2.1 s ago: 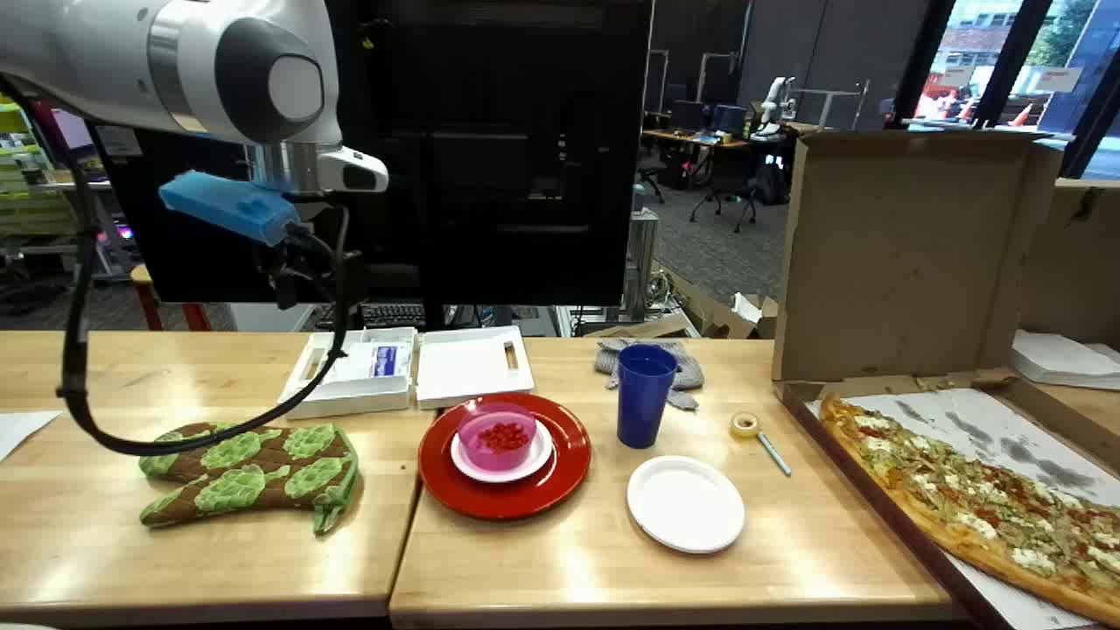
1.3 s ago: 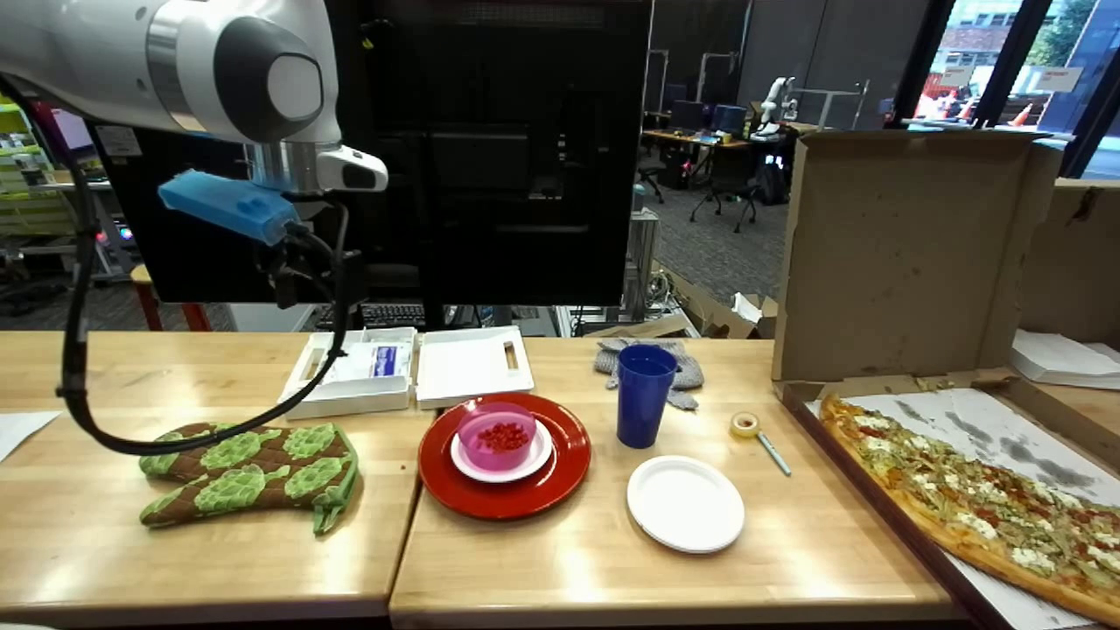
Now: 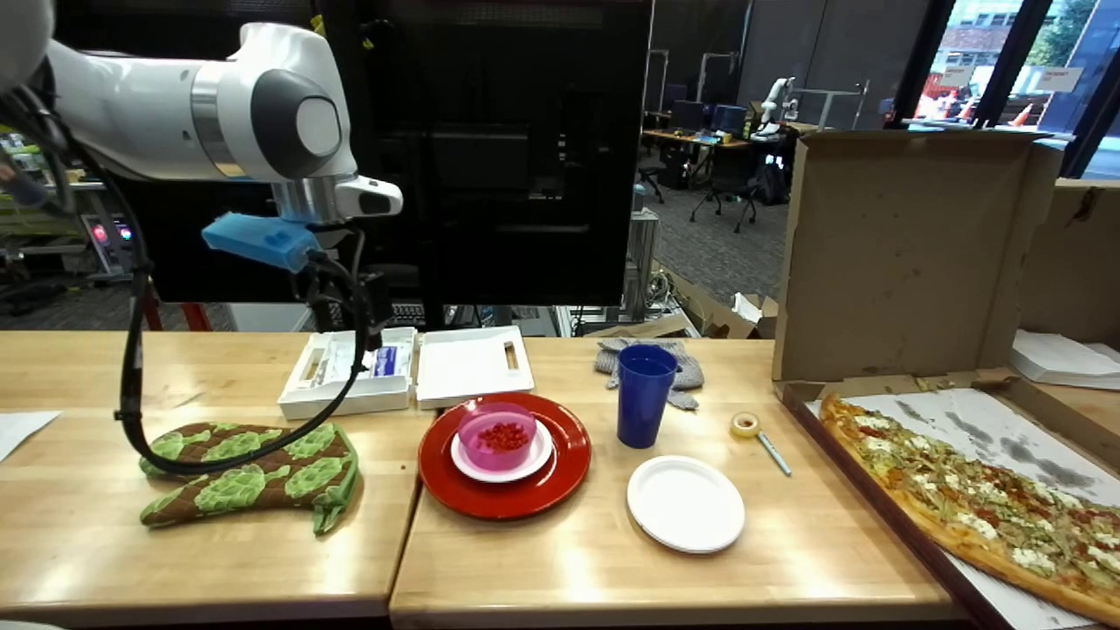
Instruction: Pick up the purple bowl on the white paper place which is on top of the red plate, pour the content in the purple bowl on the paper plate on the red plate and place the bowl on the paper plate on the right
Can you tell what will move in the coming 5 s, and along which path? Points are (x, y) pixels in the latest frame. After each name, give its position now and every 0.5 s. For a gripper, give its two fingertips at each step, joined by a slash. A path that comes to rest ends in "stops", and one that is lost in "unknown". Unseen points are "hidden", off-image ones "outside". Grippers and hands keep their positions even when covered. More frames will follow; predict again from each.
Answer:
gripper: (374, 350)/(329, 333) (402, 364)/(366, 342) (432, 392)/(402, 363) (450, 427)/(425, 392) (470, 450)/(449, 410) (486, 460)/(464, 420) (487, 460)/(465, 421) (531, 440)/(491, 416) (542, 431)/(488, 416) (548, 435)/(488, 431) (548, 437)/(488, 433)

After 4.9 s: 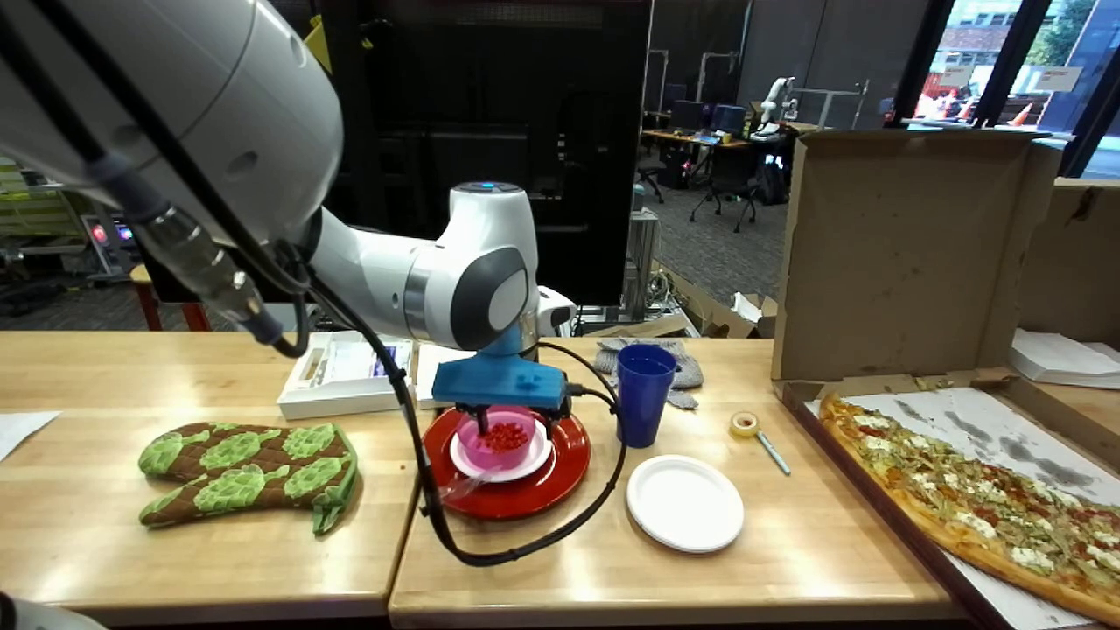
translucent pink-purple bowl: (497, 437) (497, 437) (497, 437) (497, 437) (497, 437) (498, 438) (501, 439) (509, 437) (524, 438) (527, 439) (538, 436)
large red plate: (504, 455) (504, 455) (504, 455) (504, 455) (504, 455) (504, 455) (505, 455) (515, 455) (538, 460) stops
white paper plate: (502, 450) (502, 450) (502, 450) (502, 450) (502, 450) (503, 450) (505, 449) (515, 447) (538, 452) stops
small red pieces: (502, 437) (502, 437) (502, 437) (502, 437) (502, 437) (503, 438) (507, 438) (516, 434) (532, 434) (529, 437) (540, 434)
gripper: (548, 437)/(488, 433) (548, 438)/(488, 434) (552, 431)/(493, 428) (556, 434)/(499, 431) (559, 440)/(503, 437) (550, 445)/(516, 443) (540, 442)/(535, 441) (544, 437)/(540, 437) (567, 433)/(563, 433) (563, 428)/(559, 429) (571, 420)/(567, 420)

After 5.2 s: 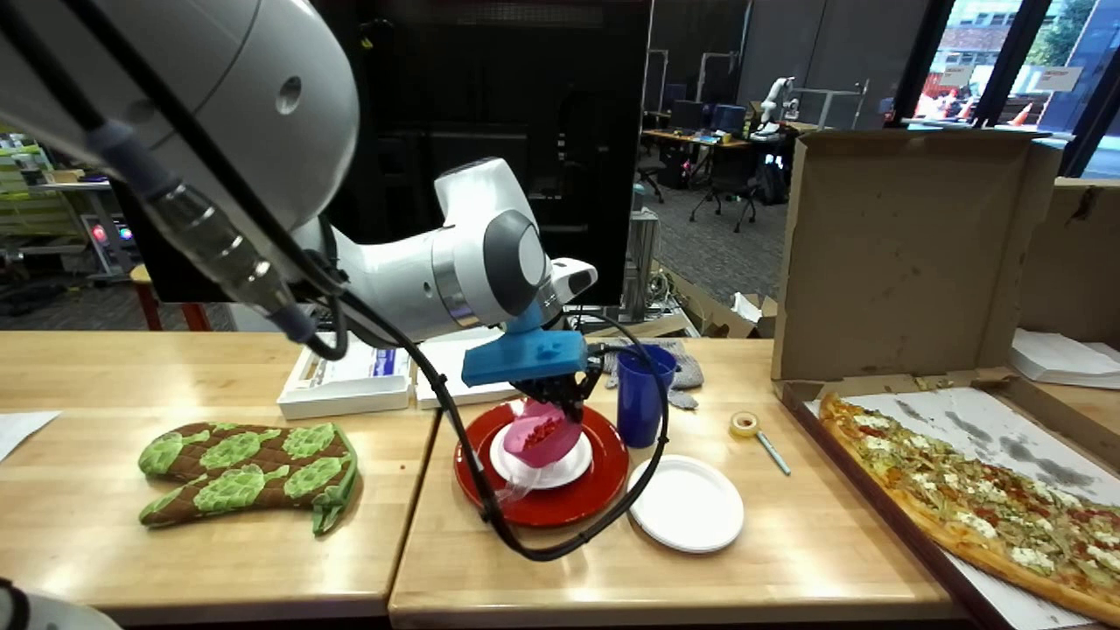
translucent pink-purple bowl: (543, 434) (554, 427) (563, 423) (563, 432) (571, 436) (574, 414) (575, 406) (581, 410) (586, 415) (585, 405) (584, 394)
small red pieces: (544, 432) (554, 426) (562, 423) (563, 432) (571, 437) (574, 419) (571, 418) (565, 433) (558, 450) stops
gripper: (579, 419)/(575, 419) (589, 409)/(585, 410) (596, 402)/(592, 403) (589, 410)/(586, 411) (594, 410)/(591, 412) (593, 387)/(590, 389) (585, 372)/(583, 374) (593, 382)/(592, 385) (596, 383)/(595, 386) (593, 371)/(592, 374) (583, 362)/(582, 365)

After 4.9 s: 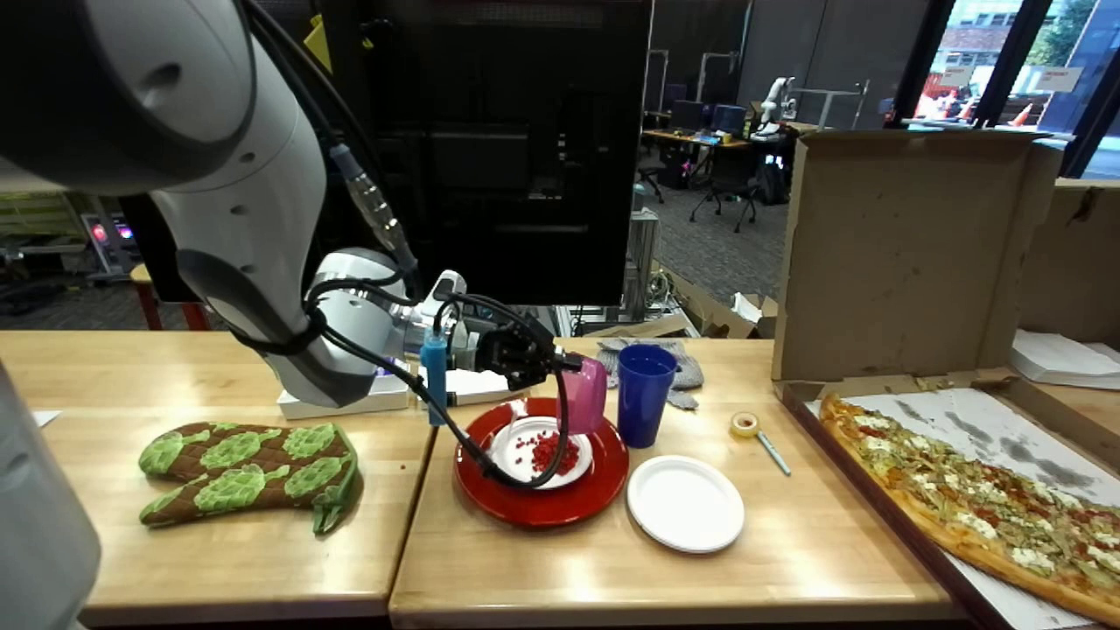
translucent pink-purple bowl: (585, 396) (579, 388) (576, 383) (576, 372) (572, 371) (569, 386) (553, 398) (544, 410) (540, 423) (553, 432) (569, 438)
gripper: (583, 363)/(583, 366) (576, 353)/(576, 356) (571, 350)/(571, 353) (575, 337)/(575, 340) (577, 339)/(575, 342) (589, 352)/(586, 354) (584, 367)/(581, 369) (572, 394)/(568, 395) (580, 409)/(576, 409) (592, 425)/(588, 425) (616, 442)/(612, 441)

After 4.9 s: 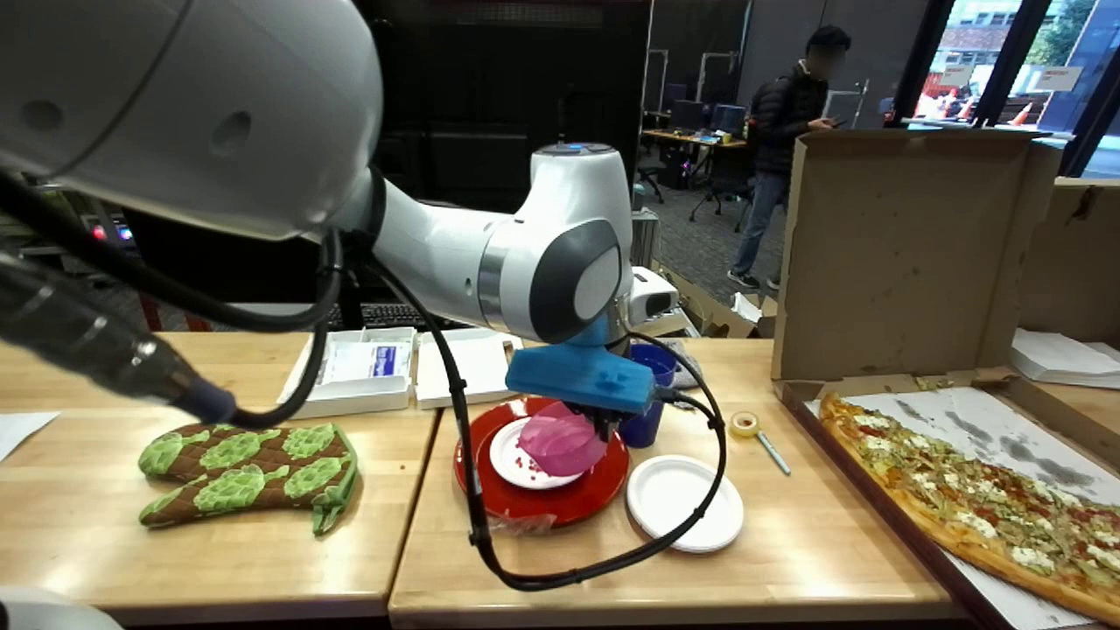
translucent pink-purple bowl: (563, 437) (586, 439) (605, 434) (622, 431) (641, 439) (659, 454) (669, 459) (673, 459) (679, 465) (685, 477) (688, 488)
gripper: (608, 438)/(604, 437) (634, 445)/(629, 443) (652, 446)/(648, 444) (665, 444)/(661, 442) (685, 458)/(681, 455) (698, 479)/(694, 476) (709, 484)/(705, 481) (708, 486)/(705, 483) (713, 491)/(710, 488) (719, 509)/(716, 505) (721, 522)/(713, 511)

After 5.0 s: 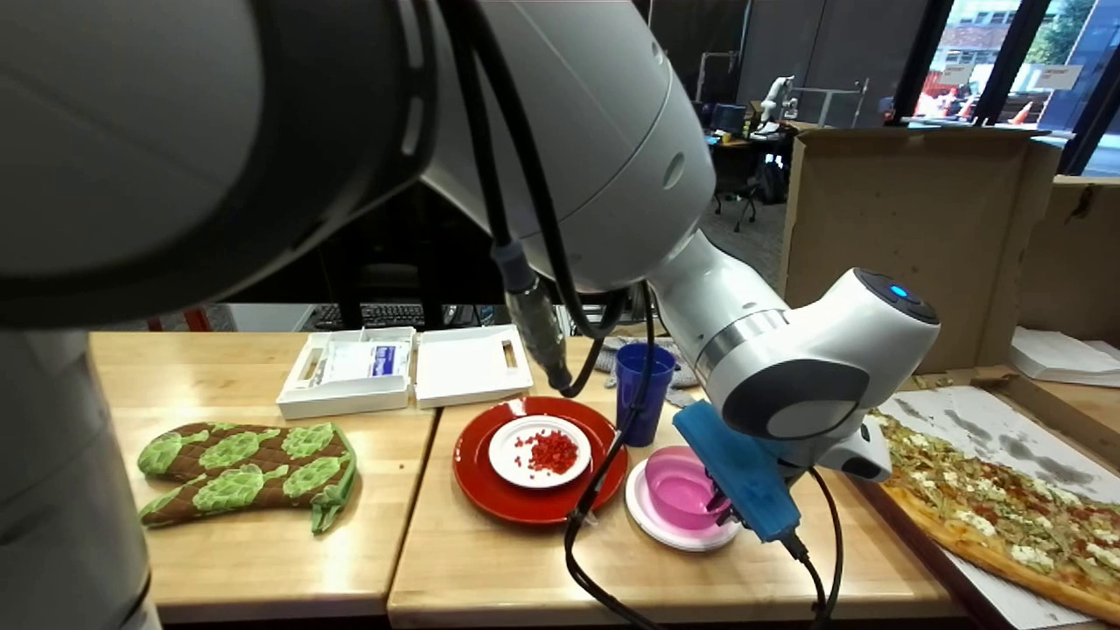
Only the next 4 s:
gripper: (721, 522)/(713, 511) (733, 521)/(701, 480) (761, 496)/(707, 441) (741, 438)/(674, 400) (685, 388)/(615, 370) (627, 376)/(560, 372) (587, 366)/(525, 369) (576, 368)/(515, 371) (575, 369)/(514, 372)

